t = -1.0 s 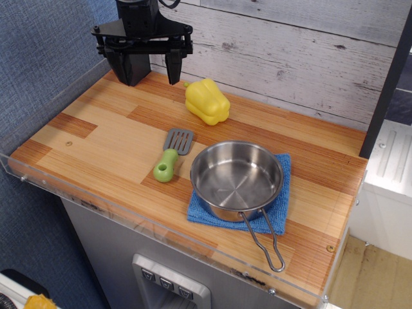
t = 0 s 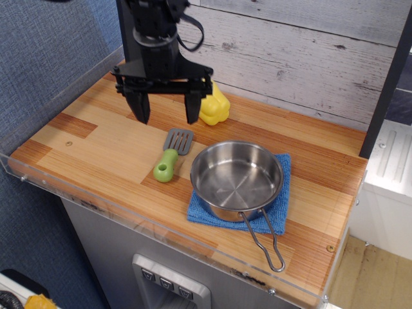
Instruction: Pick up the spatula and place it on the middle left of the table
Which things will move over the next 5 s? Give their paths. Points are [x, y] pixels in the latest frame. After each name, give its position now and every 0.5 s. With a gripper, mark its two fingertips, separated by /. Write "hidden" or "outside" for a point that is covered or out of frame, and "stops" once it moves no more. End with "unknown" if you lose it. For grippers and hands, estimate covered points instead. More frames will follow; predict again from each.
spatula with green handle: [173, 154] [173, 154] [174, 155] [177, 159] [179, 157] [177, 149] [176, 142] [143, 120] [107, 107] [95, 123] [96, 119]
steel pan: [238, 184] [238, 184] [242, 187] [250, 195] [253, 198] stops
blue cloth: [241, 191] [241, 191] [244, 194] [251, 201] [254, 203] stops
black robot gripper: [144, 123]/[192, 123] [146, 135]/[190, 136] [151, 149]/[194, 153] [160, 166]/[204, 173] [162, 167]/[204, 171] [163, 157]/[194, 160] [164, 147]/[185, 149] [130, 126]/[150, 126] [94, 113]/[115, 112] [82, 129]/[102, 128] [82, 125]/[102, 126]

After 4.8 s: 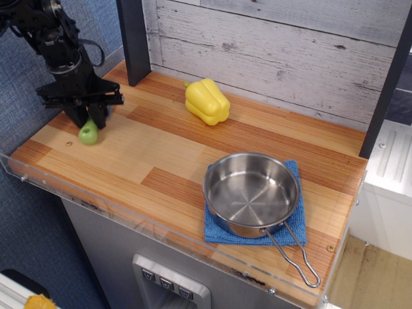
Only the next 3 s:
black robot gripper: [82, 127]/[101, 127] [83, 123]/[104, 124] [77, 130]/[111, 128] [70, 116]/[113, 110] [103, 101]/[145, 99] [144, 93]/[187, 95] [167, 91]/[210, 98]

